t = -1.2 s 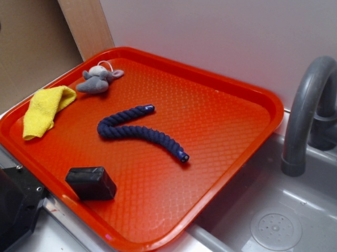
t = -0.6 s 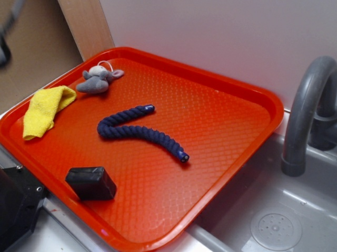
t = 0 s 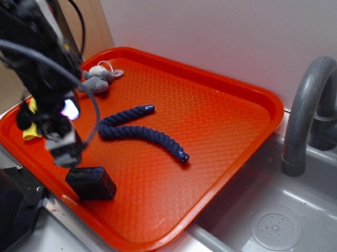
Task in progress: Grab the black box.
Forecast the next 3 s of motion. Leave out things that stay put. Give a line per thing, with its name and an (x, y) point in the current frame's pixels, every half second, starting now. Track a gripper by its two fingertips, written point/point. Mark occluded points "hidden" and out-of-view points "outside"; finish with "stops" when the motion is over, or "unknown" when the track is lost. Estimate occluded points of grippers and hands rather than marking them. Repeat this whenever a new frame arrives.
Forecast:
black box: (91, 183) (91, 185) (93, 183) (93, 183) (93, 183) (90, 146) (87, 124)
robot's right gripper: (77, 113)/(74, 147) (101, 149)/(90, 185) (62, 106)/(50, 138) (65, 106)/(49, 142) (98, 154)/(83, 192) (96, 167)/(87, 192) (79, 55)/(83, 70)

